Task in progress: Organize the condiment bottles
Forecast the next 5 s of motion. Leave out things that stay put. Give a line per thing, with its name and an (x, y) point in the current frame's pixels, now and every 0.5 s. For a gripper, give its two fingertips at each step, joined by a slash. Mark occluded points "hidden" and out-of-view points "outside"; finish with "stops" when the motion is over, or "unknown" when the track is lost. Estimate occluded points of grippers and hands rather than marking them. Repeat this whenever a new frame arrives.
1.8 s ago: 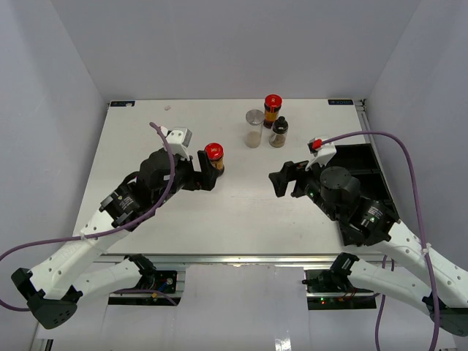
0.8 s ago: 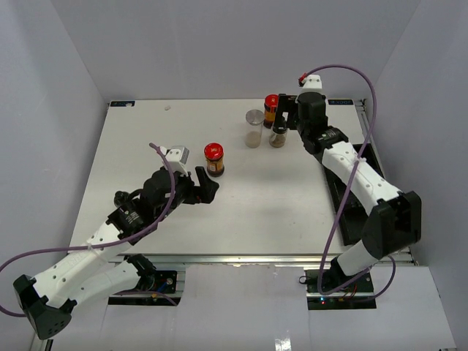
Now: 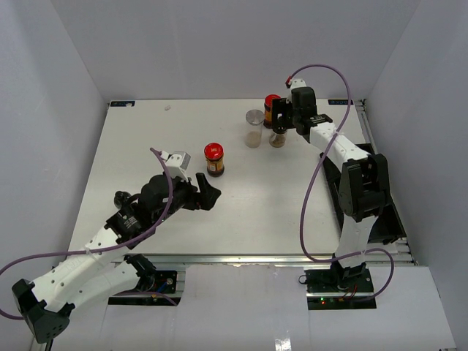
brown spice bottle with black cap: (279, 132) (279, 132) (282, 134) (301, 129) (349, 138) (358, 149) (361, 153) (358, 157) stops
robot's left gripper: (198, 188)/(219, 191) (198, 188)/(219, 191) (198, 189)/(219, 192) (198, 189)/(220, 192) (202, 189)/(223, 192) (206, 188)/(227, 192) (205, 184)/(226, 188) (204, 183)/(225, 187) (201, 182)/(222, 186) (200, 180)/(222, 184) (193, 176)/(217, 178)
robot's right gripper: (273, 120)/(295, 118) (272, 128)/(292, 125) (273, 125)/(288, 124) (287, 126)/(304, 124) (346, 129)/(366, 132) (356, 142)/(374, 148) (360, 143)/(376, 150) (358, 144)/(374, 150) (353, 145)/(375, 154) (355, 132)/(379, 141) (294, 111)/(317, 111)

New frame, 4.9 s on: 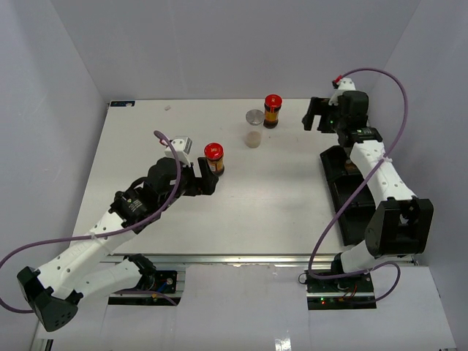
red-lidded sauce jar: (272, 111) (272, 111) (272, 111) (271, 111) (270, 111) (276, 117) (296, 128) (336, 150) (372, 174) (376, 178) (376, 180)
robot's left gripper: (193, 176)/(217, 177) (192, 177)/(215, 181) (195, 176)/(218, 181) (197, 177)/(220, 181) (196, 177)/(219, 182) (196, 178)/(219, 182) (199, 176)/(221, 181) (203, 174)/(225, 179) stops
robot's right gripper: (306, 119)/(329, 120) (280, 90)/(301, 90) (267, 97)/(286, 95) (263, 106)/(282, 102) (259, 107)/(278, 103) (264, 107)/(280, 104) (282, 123)/(299, 119) (325, 139)/(347, 139) (367, 167)/(389, 176) (379, 170)/(399, 182) (372, 169)/(391, 180)

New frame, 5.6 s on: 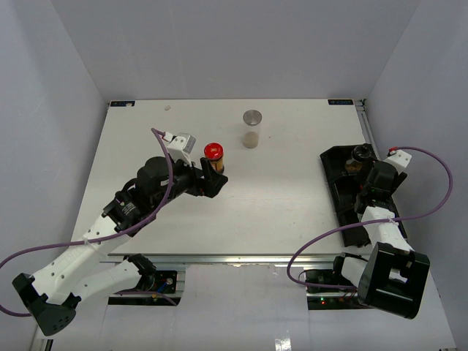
red-lidded sauce jar: (214, 159) (214, 159) (214, 159) (214, 159) (214, 159) (214, 159) (214, 159) (214, 159) (217, 161) (240, 163) (308, 175)
robot's left gripper: (206, 172)/(227, 178) (204, 171)/(225, 177) (203, 170)/(225, 176) (205, 167)/(227, 172) (194, 169)/(219, 171) (175, 170)/(198, 171) (173, 169)/(196, 171) (174, 168)/(197, 170) (175, 167)/(199, 169) (180, 167)/(203, 169) (186, 166)/(209, 169)
robot's right gripper: (369, 171)/(387, 181) (367, 172)/(386, 183) (368, 165)/(391, 179) (369, 132)/(394, 143) (272, 131)/(292, 122) (212, 145)/(227, 131) (201, 150)/(215, 135) (203, 161)/(217, 145) (206, 160)/(218, 148) (231, 166)/(245, 154) (299, 170)/(320, 167)

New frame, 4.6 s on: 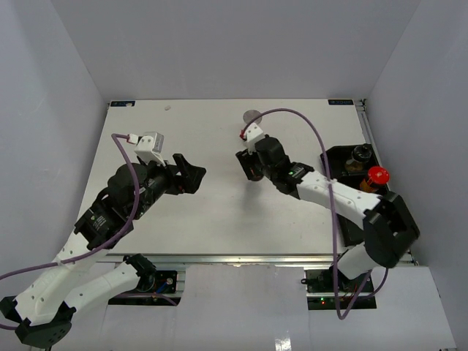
red-lidded sauce jar: (254, 165) (327, 179) (352, 183) (355, 186) stops
robot's left gripper: (181, 166)/(204, 169) (187, 166)/(210, 169) (188, 166)/(210, 170) (188, 166)/(211, 170) (189, 166)/(212, 169) (189, 166)/(212, 169) (189, 166)/(212, 169) (195, 156)/(220, 159) (170, 142)/(196, 138) (128, 165)/(150, 150) (116, 186)/(134, 166)
robot's right gripper: (244, 164)/(261, 153) (317, 172)/(339, 172) (342, 174)/(363, 179) (349, 175)/(370, 182) (349, 180)/(369, 188) (349, 182)/(368, 191) (351, 174)/(375, 187) (351, 152)/(376, 163) (290, 160)/(312, 157) (282, 169)/(302, 163) (279, 170)/(299, 162)

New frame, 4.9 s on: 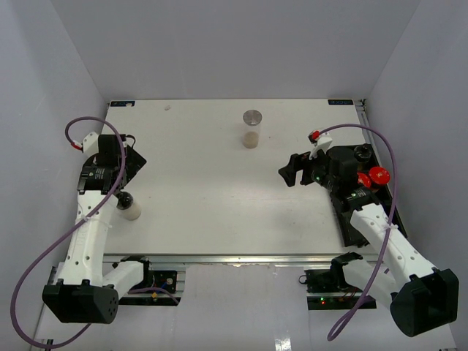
white powder bottle with black cap: (127, 205) (127, 205) (127, 205) (127, 205) (127, 205) (129, 203) (169, 189) (226, 178) (262, 174) (268, 173) (268, 173)
robot's left gripper: (117, 182)/(136, 163) (115, 196)/(131, 175) (114, 206)/(128, 184) (115, 214)/(128, 192) (117, 212)/(129, 192) (118, 207)/(128, 192) (156, 186)/(171, 178) (218, 171)/(234, 171) (255, 166)/(272, 169) (258, 167)/(279, 171) (259, 151)/(283, 155)
robot's right gripper: (279, 170)/(299, 162) (280, 169)/(300, 161) (280, 170)/(300, 163) (280, 172)/(300, 164) (280, 172)/(300, 164) (280, 172)/(300, 164) (281, 171)/(301, 164) (291, 166)/(313, 161) (301, 162)/(325, 161) (301, 163)/(325, 162) (294, 164)/(317, 161)

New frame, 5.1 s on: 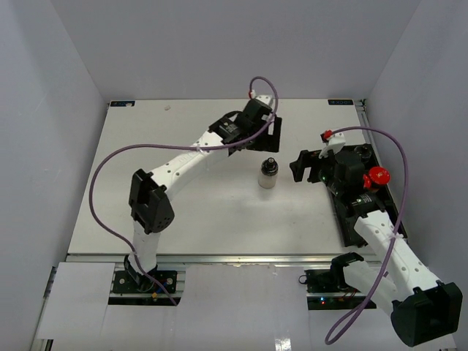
white powder bottle with black cap: (268, 173) (268, 173) (272, 172) (275, 171) (320, 145) (343, 146) (343, 154) (341, 157) stops
robot's left gripper: (251, 143)/(275, 146) (171, 152)/(194, 146) (168, 167)/(190, 162) (168, 170)/(190, 166) (169, 168)/(190, 165) (172, 167)/(193, 165) (173, 167)/(194, 164) (173, 166)/(194, 164) (173, 164)/(194, 162) stops
robot's right gripper: (291, 163)/(313, 159) (262, 162)/(282, 154) (256, 170)/(276, 162) (261, 170)/(277, 165) (324, 132)/(343, 134) (336, 139)/(354, 143) (337, 147)/(355, 150) (337, 149)/(354, 153) (336, 143)/(358, 148) (331, 119)/(356, 122) (259, 94)/(280, 85)

